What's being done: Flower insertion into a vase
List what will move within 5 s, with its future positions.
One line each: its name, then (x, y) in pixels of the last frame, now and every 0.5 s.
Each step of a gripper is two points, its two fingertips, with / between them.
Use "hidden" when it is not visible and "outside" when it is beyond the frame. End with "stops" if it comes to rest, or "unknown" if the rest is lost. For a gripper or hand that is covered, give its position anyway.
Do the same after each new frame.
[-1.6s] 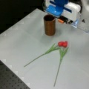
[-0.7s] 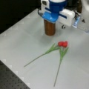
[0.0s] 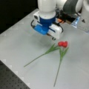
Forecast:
red tulip: (44, 54) (44, 54) (44, 54) (44, 54) (44, 54) (44, 54) (43, 53) (42, 52) (42, 49) (43, 43) (44, 36)
gripper: (44, 33)/(53, 39) (43, 36)/(52, 42) (42, 40)/(52, 45) (41, 45)/(49, 51) (38, 50)/(46, 56) (38, 50)/(46, 56) (38, 52)/(44, 56) (40, 53)/(40, 53) (42, 53)/(42, 53) (42, 45)/(43, 46) (43, 38)/(43, 38)

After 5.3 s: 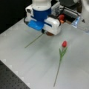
red tulip: (45, 32) (50, 21) (54, 11) (59, 0) (60, 0) (61, 0) (63, 0) (64, 0) (63, 0) (61, 1) (59, 1)
gripper: (44, 33)/(44, 33) (48, 28)/(48, 28) (51, 14)/(51, 14) (53, 3)/(54, 3) outside outside outside outside/(61, 0) outside outside outside

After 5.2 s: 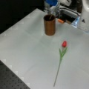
red tulip: (58, 1) (57, 4) (56, 6) (54, 10) (53, 10) (53, 10) (53, 9) (53, 9) hidden (53, 9) (53, 9)
gripper: outside/(60, 0) (60, 1)/(60, 1) (55, 6)/(56, 7) (51, 14)/(52, 14) (51, 14)/(51, 14) (47, 12)/(54, 16) (40, 13)/(50, 18) (42, 17)/(53, 21) (51, 33)/(63, 38) (55, 47)/(68, 53) (54, 52)/(67, 58)

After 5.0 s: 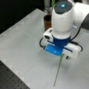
red tulip: (60, 63) (60, 63) (60, 63) (60, 63) (60, 63) (60, 63) (61, 63) (61, 63) (62, 63) (62, 58) (62, 46)
gripper: (54, 52)/(67, 58) (57, 56)/(68, 61) (59, 57)/(70, 63) (58, 59)/(69, 64) (57, 62)/(67, 67) (57, 62)/(67, 67) (57, 62)/(64, 67) (61, 65)/(62, 65) (61, 65)/(61, 65) (62, 60)/(62, 60) (60, 49)/(61, 49)

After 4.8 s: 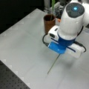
red tulip: (63, 50) (61, 38) (58, 19) (56, 6) (56, 3) (57, 0) (56, 0) (56, 0) (58, 0) (58, 0) (56, 0)
gripper: (61, 52)/(62, 52) (59, 39)/(60, 40) (58, 18)/(58, 19) (53, 7)/(54, 7) outside outside outside outside outside outside outside

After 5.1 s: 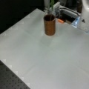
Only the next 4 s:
red tulip: (55, 0) (55, 0) (55, 2) (54, 6) (54, 9) (55, 10) (55, 11) stops
gripper: outside outside outside/(56, 0) (53, 7)/(53, 8) (50, 13)/(51, 13) (48, 13)/(51, 14) (41, 11)/(50, 16) (38, 17)/(48, 23) (45, 29)/(57, 35)

